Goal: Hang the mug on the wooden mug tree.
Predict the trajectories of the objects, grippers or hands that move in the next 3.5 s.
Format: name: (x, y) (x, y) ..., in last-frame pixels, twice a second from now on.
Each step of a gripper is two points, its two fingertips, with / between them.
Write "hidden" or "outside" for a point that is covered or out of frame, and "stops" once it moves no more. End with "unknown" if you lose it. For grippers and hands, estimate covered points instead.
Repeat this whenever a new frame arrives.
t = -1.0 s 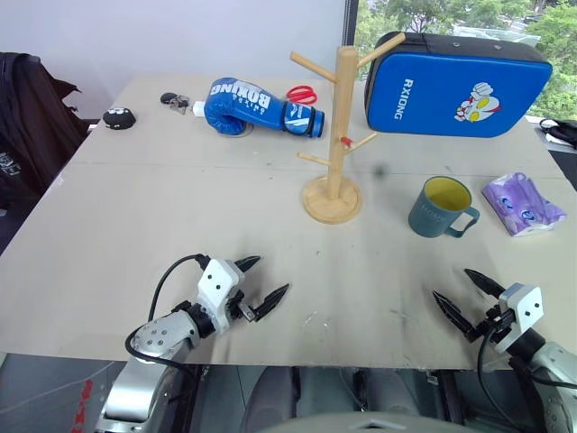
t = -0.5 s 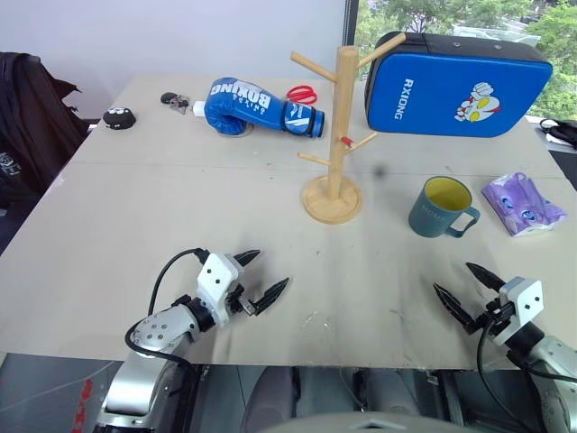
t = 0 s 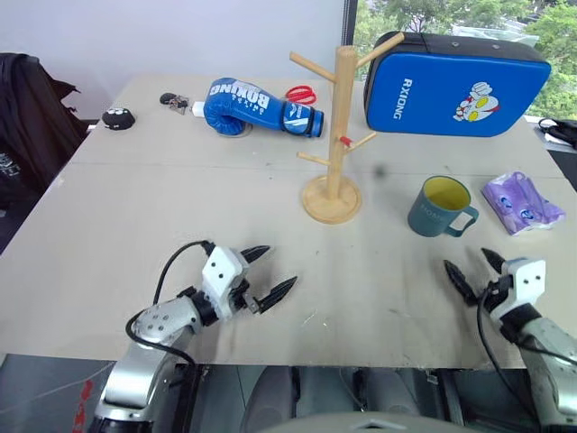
teal mug with yellow interior: (442, 207) (442, 207) (448, 214) (394, 172) (343, 170) (332, 168) (345, 172) (359, 177)
left gripper: (270, 246)/(298, 276) (326, 226)/(350, 271) (324, 223)/(349, 267) (283, 185)/(315, 224) (251, 182)/(284, 220) (242, 187)/(276, 225) stops
right gripper: (444, 260)/(481, 248) (455, 223)/(495, 221) (469, 219)/(477, 217) (417, 163)/(421, 154) (368, 153)/(371, 146) (355, 151)/(358, 143) (365, 162)/(381, 140) (374, 173)/(404, 138)

